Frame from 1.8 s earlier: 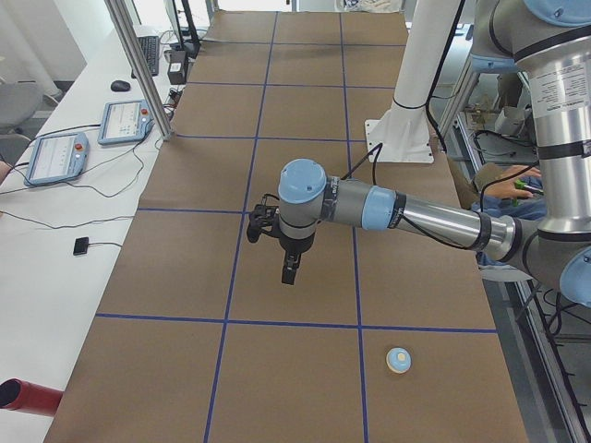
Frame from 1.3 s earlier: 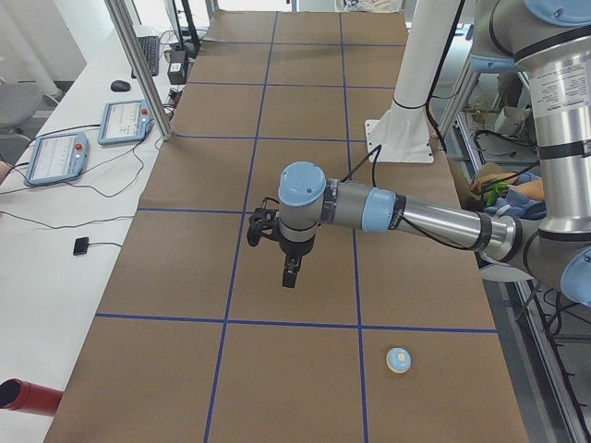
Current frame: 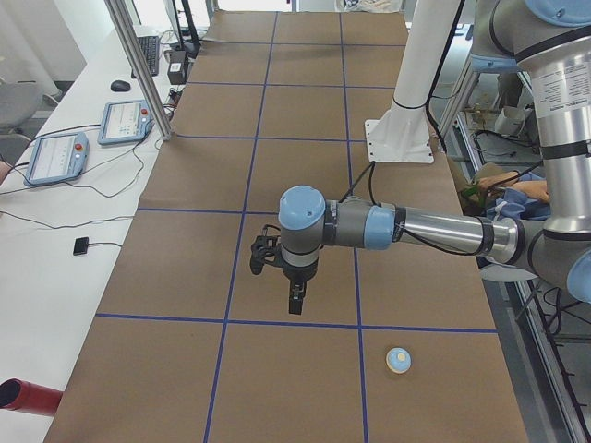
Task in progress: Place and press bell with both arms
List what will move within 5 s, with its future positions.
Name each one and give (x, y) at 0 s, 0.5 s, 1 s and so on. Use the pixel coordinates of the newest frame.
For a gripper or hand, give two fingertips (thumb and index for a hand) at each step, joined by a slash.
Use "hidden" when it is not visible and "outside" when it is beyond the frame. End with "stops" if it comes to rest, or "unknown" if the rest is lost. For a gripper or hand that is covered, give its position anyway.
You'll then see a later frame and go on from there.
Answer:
robot's left gripper: (296, 312)/(301, 280) (294, 355)/(300, 321) (336, 387)/(338, 351) (380, 383)/(374, 347) (388, 370)/(381, 336) (392, 368)/(387, 335) (390, 373)/(386, 341) (392, 375)/(388, 344) (397, 375)/(394, 343) stops

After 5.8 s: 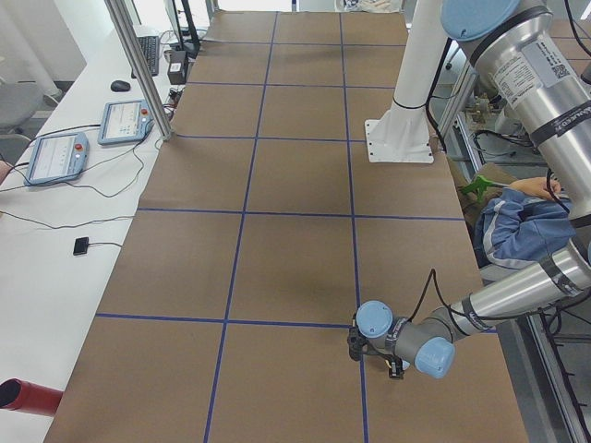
small blue bell: (398, 360) hidden hidden hidden (322, 254) (301, 210) (289, 171) (283, 145) (283, 141) (282, 136) (283, 134)
robot's left gripper: (400, 372)/(399, 349) (400, 357)/(400, 334) (387, 337)/(388, 316) (356, 314)/(357, 294) (328, 272)/(330, 254) (300, 222)/(301, 205) (288, 175)/(290, 161) (281, 150)/(282, 138) (277, 143)/(277, 133) (281, 144)/(280, 134) (286, 141)/(284, 132)

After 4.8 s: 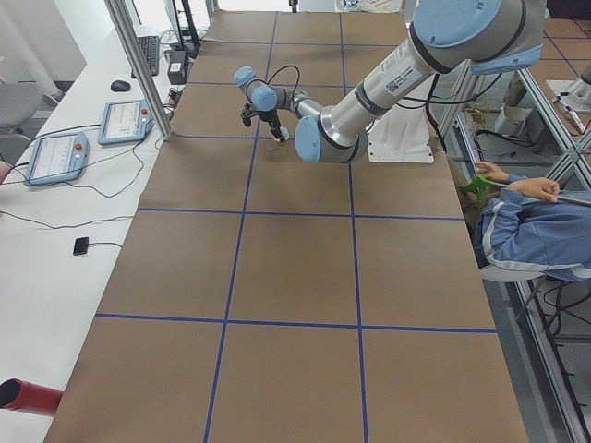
hand on the left: (479, 172)/(476, 164) (481, 175)/(477, 170) (485, 174)/(480, 170) (491, 160)/(487, 156) outside outside outside outside (563, 154)/(554, 151) (553, 171)/(546, 175) (545, 174)/(537, 177)
robot's left gripper: (284, 142)/(282, 132) (288, 141)/(286, 131) (291, 142)/(289, 132) (290, 142)/(289, 133) (290, 142)/(288, 133) (287, 141)/(284, 128) (282, 129)/(279, 115) (285, 153)/(283, 135) (287, 177)/(287, 157) (288, 186)/(288, 165) (287, 190)/(287, 169)
robot's right gripper: (295, 14)/(292, 8) (295, 14)/(292, 8) (295, 14)/(292, 8) (295, 15)/(292, 8) (295, 15)/(292, 9) (295, 15)/(292, 8) (292, 16)/(288, 10) (286, 44)/(285, 38) (289, 95)/(292, 88) (289, 119)/(290, 116) (287, 128)/(287, 128)

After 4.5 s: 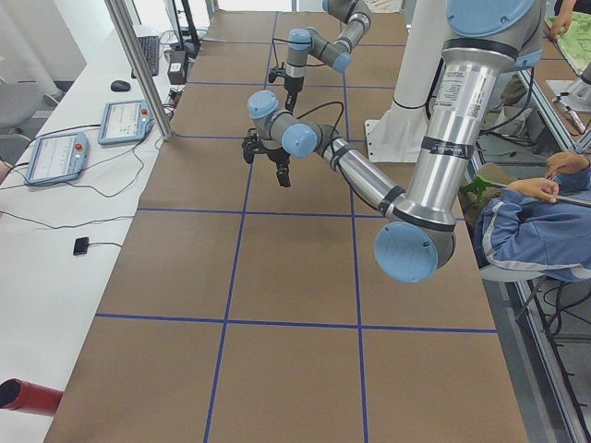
hand on the left: (552, 172)/(546, 175) (545, 174)/(537, 177) (537, 176)/(528, 180) (529, 179)/(520, 182) outside outside outside outside (489, 180)/(480, 183) stops
robot's left gripper: (288, 186)/(288, 165) (287, 190)/(287, 169) (287, 191)/(287, 170) (287, 192)/(287, 171) (286, 193)/(287, 172) (282, 217)/(287, 193) (275, 260)/(286, 234) (276, 287)/(288, 259) (278, 300)/(288, 271) (280, 304)/(289, 274) (287, 316)/(294, 283)
robot's right gripper: (289, 120)/(290, 117) (287, 129)/(287, 129) (289, 133)/(289, 133) (287, 130)/(287, 130) (282, 90)/(282, 90) (279, 44)/(279, 44) (292, 15)/(292, 15) (301, 10)/(298, 4) stops

